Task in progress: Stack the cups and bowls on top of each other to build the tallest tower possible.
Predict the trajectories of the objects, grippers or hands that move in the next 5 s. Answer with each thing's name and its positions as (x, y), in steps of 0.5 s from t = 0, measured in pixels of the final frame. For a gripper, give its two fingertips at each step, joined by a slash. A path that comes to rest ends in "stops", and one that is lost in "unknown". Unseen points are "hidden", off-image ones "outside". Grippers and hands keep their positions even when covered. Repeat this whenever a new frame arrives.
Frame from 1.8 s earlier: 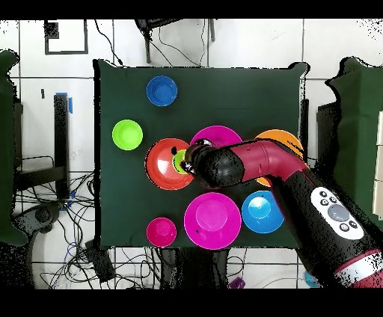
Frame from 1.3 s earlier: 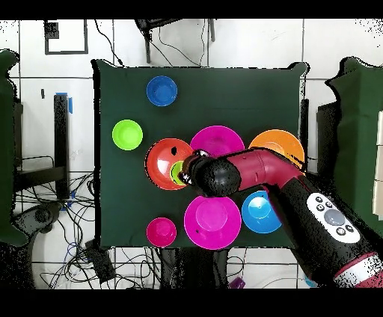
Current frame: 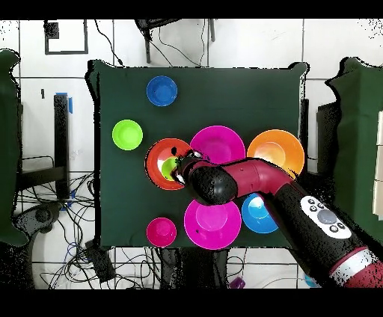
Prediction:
gripper: (178, 159)/(178, 159) (176, 161)/(176, 161) (174, 163)/(174, 163) (173, 162)/(173, 162) (173, 162)/(173, 162) (174, 162)/(174, 162) (174, 162)/(174, 162) (170, 169)/(177, 159) (170, 171)/(177, 161) (170, 171)/(176, 161) (172, 168)/(179, 158)

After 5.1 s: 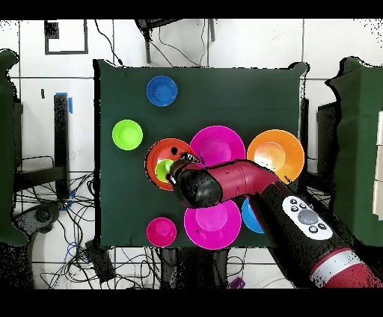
gripper: (172, 167)/(179, 157) (174, 165)/(182, 155) (173, 168)/(180, 158) (173, 172)/(181, 162) (175, 169)/(184, 158) (183, 150)/(192, 140) (196, 130)/(206, 121) (208, 121)/(218, 112) (220, 112)/(230, 103) (229, 102)/(240, 93) (231, 105)/(241, 96)

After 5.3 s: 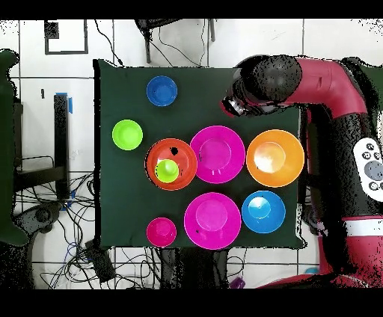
gripper: (230, 108)/(240, 99) (229, 108)/(238, 99) (226, 105)/(235, 95) (222, 95)/(232, 86) (220, 89)/(230, 79) (217, 80)/(228, 71) (210, 73)/(220, 63) (196, 71)/(205, 61) (182, 71)/(192, 60) (166, 77)/(175, 66) (144, 84)/(154, 74)

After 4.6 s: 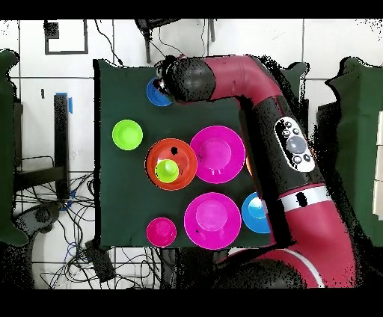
gripper: (164, 78)/(173, 67) (142, 86)/(151, 75) (128, 98)/(136, 89) (137, 106)/(146, 97) (148, 111)/(157, 102) (149, 120)/(158, 112) (152, 128)/(161, 121) (149, 125)/(157, 117) (140, 113)/(149, 106) (139, 115)/(148, 107) (139, 121)/(148, 113)

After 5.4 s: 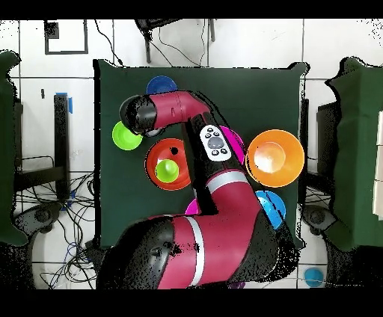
wide green cup: (127, 135) (127, 134) (129, 132) (127, 131) (123, 127) stops
gripper: (140, 125)/(149, 119) (143, 130)/(152, 123) (144, 137)/(153, 131) (141, 140)/(150, 134) (132, 136)/(141, 130) (123, 126)/(133, 119) (123, 126)/(133, 119) (126, 125)/(135, 118) (129, 122)/(137, 115) (130, 121)/(139, 113) (130, 124)/(139, 117)

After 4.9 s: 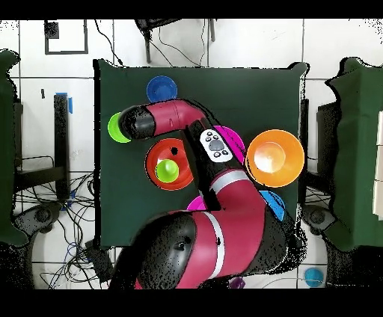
wide green cup: (123, 127) (123, 127) (123, 127) (125, 129) (124, 129) (125, 130) (129, 124) (134, 117) (143, 116) (152, 115) (159, 119)
gripper: (130, 122)/(139, 115) (130, 128)/(139, 121) (130, 132)/(139, 125) (134, 129)/(138, 126) (134, 125)/(134, 125) (135, 124)/(135, 124) (138, 116)/(138, 116) (144, 107)/(144, 107) (154, 106)/(154, 106) (168, 105)/(168, 105) (174, 107)/(174, 107)

